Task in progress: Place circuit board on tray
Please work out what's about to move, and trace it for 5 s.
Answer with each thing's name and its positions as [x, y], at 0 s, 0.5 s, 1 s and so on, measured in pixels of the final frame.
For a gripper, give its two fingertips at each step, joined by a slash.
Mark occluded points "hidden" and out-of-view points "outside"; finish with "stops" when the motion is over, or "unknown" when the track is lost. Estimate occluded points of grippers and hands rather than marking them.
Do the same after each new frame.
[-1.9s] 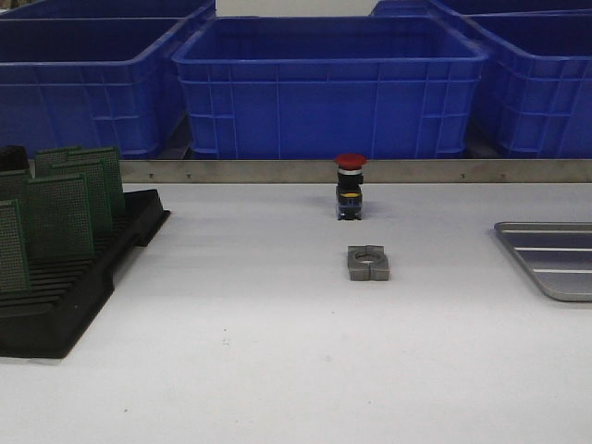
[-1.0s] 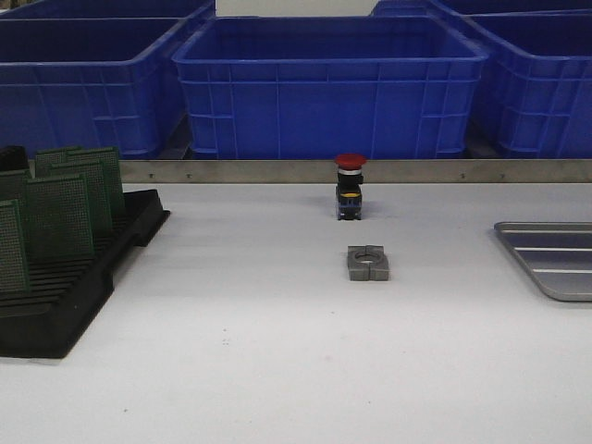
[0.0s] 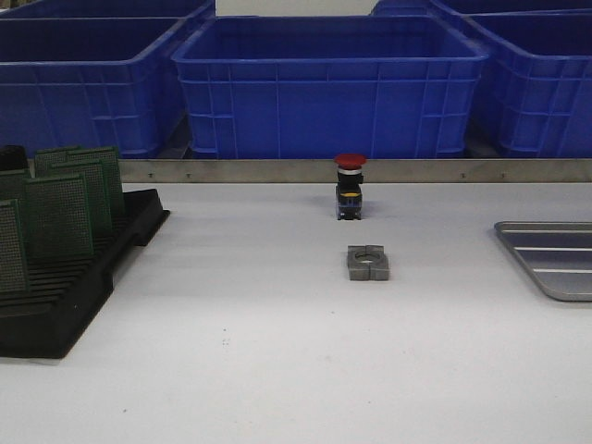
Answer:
green perforated circuit board: [4, 247] [4, 247] [4, 247] [4, 247] [2, 265] [18, 252] [186, 169] [310, 127] [335, 135] stops
robot's left gripper: outside outside [3, 174]/outside [17, 233]/outside [1, 262]/outside [26, 247]/[25, 247] [203, 82]/[203, 81] [355, 103]/[355, 103] [363, 104]/[363, 104] stops
robot's right gripper: outside outside outside outside outside outside outside outside outside outside [587, 115]/outside

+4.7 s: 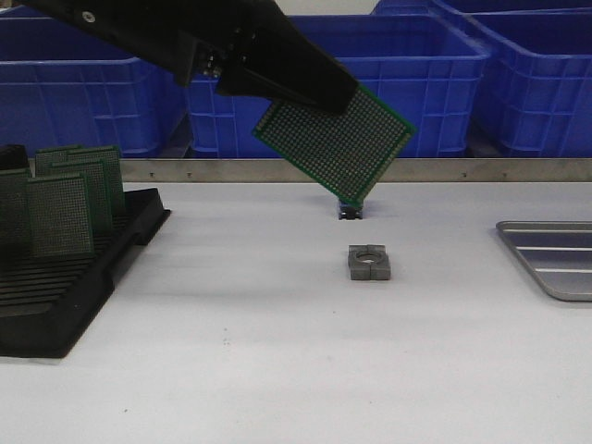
green perforated circuit board: [334, 135] [333, 135] [333, 135] [331, 137] [345, 143] [443, 160] [547, 219] [557, 255] [554, 263] stops
robot's left gripper: [363, 104]/[363, 104] [363, 104]/[363, 104] [363, 104]/[363, 104] [363, 106]/[364, 106] [352, 100]/[374, 101] [270, 22]/[287, 15] [267, 24]/[283, 18] [260, 29]/[275, 25] [127, 97]/[118, 128] [56, 132]/[43, 170] [70, 189]/[61, 225]
robot's right gripper: outside [483, 131]/[517, 111] [372, 157]/[393, 133] [345, 160]/[348, 156] [342, 167]/[342, 167] [456, 179]/[457, 179] [569, 242]/[570, 243] [563, 249]/outside [577, 204]/outside stops

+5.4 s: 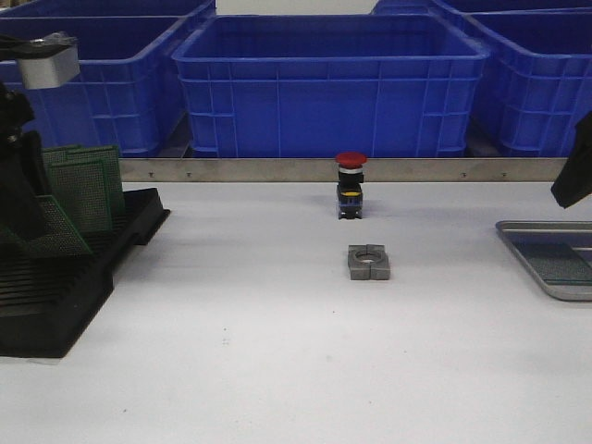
green perforated circuit board: [43, 228] [57, 190] [158, 137] [247, 115] [264, 117] [264, 114] [311, 137] [476, 162] [565, 202] [590, 259] [590, 259]
robot's left gripper: [56, 231]/[47, 247] [58, 210]/[58, 211] [177, 120]/[177, 120] [269, 106]/[269, 107] [277, 107]/[277, 108] [279, 106]/[279, 106] [271, 87]/[267, 96] [234, 85]/[230, 93] [234, 85]/[230, 92] [224, 89]/[224, 91] outside
robot's right gripper: [576, 205]/outside [575, 206]/outside [503, 163]/[555, 161] [343, 176]/[378, 152] [264, 131]/[298, 111] [276, 119]/[278, 117] [286, 122]/[287, 122] [488, 166]/[489, 167] outside outside [539, 34]/[539, 34]

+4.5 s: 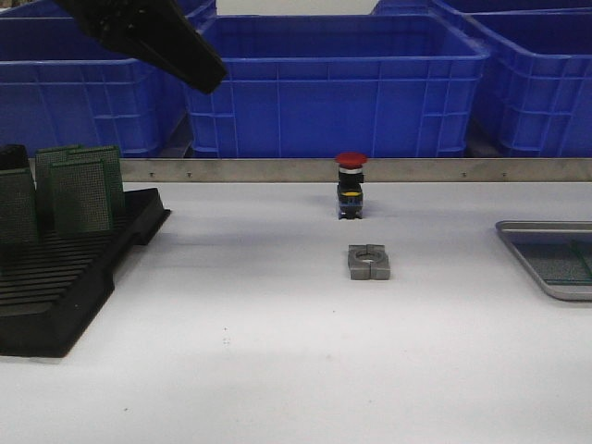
robot's left gripper: [224, 89]/[224, 91] outside outside outside outside outside outside outside outside stops
robot's right gripper: outside [539, 34]/[539, 34] outside outside outside outside outside outside outside stops

